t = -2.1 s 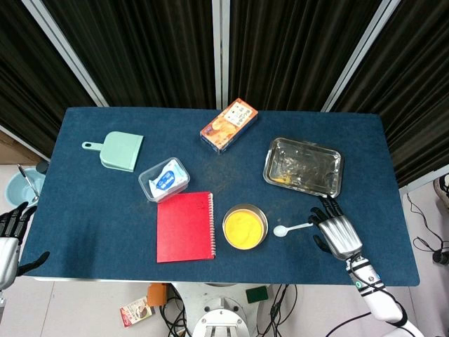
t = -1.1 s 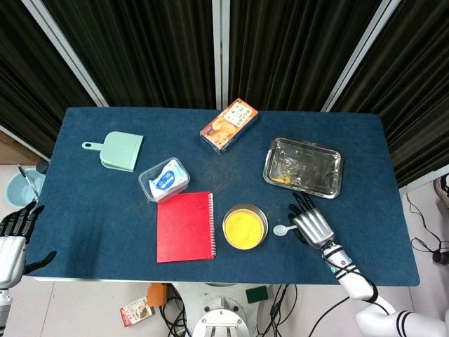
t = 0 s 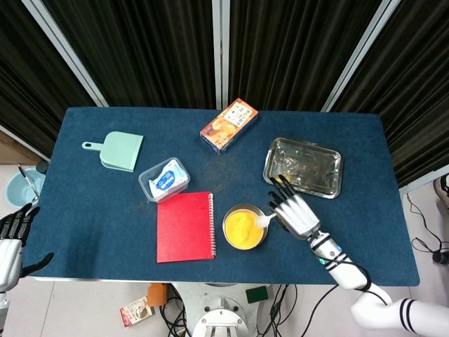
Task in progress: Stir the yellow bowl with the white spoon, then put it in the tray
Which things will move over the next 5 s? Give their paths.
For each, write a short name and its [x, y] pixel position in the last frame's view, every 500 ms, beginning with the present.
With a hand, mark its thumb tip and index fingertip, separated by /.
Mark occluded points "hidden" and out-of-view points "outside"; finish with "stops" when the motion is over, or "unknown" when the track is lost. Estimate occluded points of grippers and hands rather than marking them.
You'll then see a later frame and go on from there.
white plastic spoon: [272, 216] [243, 224] [242, 227] [242, 227] [242, 227] [251, 216] [257, 204] [248, 213] [249, 216] [256, 210] [255, 204]
left robot hand: [53, 253]/[39, 207] [47, 256]/[32, 210] [47, 256]/[31, 211] [47, 256]/[31, 211] [46, 256]/[30, 211] [46, 257]/[29, 211] [48, 260]/[32, 214] stops
right robot hand: [276, 217]/[270, 204] [247, 225]/[238, 212] [245, 226]/[237, 214] [246, 225]/[238, 213] [246, 225]/[237, 213] [253, 216]/[243, 208] [257, 208]/[248, 199] [255, 217]/[241, 213] [253, 217]/[240, 211] [255, 212]/[242, 206] [256, 208]/[244, 203]

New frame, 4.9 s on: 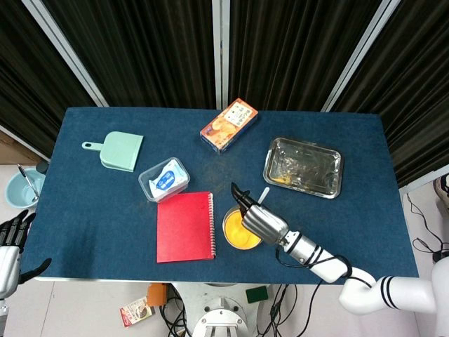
white plastic spoon: [257, 204] [248, 205] [246, 206] [247, 209] [251, 207] [244, 214] [244, 217] [260, 209] [262, 211] [250, 210] [246, 215]
right robot hand: [257, 209]/[244, 202] [253, 207]/[245, 206] [251, 207]/[243, 206] [252, 210]/[244, 207] [255, 209]/[248, 207] [249, 214]/[241, 213] [248, 220]/[241, 218] [259, 213]/[246, 209] [262, 213]/[250, 205] [253, 213]/[246, 209] [250, 215]/[243, 212]

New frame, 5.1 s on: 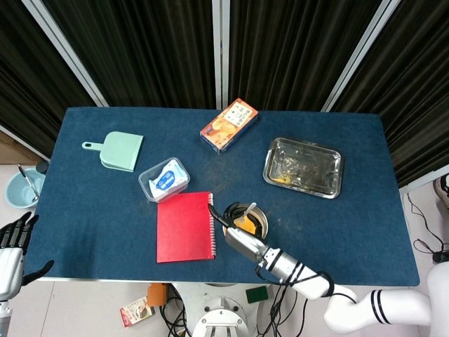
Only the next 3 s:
white plastic spoon: [245, 216] [246, 216] [252, 212] [270, 197] [293, 174] [298, 170] [296, 172]
left robot hand: [53, 261]/[38, 215] [55, 261]/[40, 215] [55, 260]/[40, 215] [56, 260]/[42, 214] [59, 259]/[46, 213] stops
right robot hand: [249, 216]/[243, 213] [250, 216]/[243, 213] [256, 214]/[250, 211] [275, 200]/[268, 192] [304, 178]/[297, 161] [310, 172]/[308, 153] [311, 167]/[306, 149]

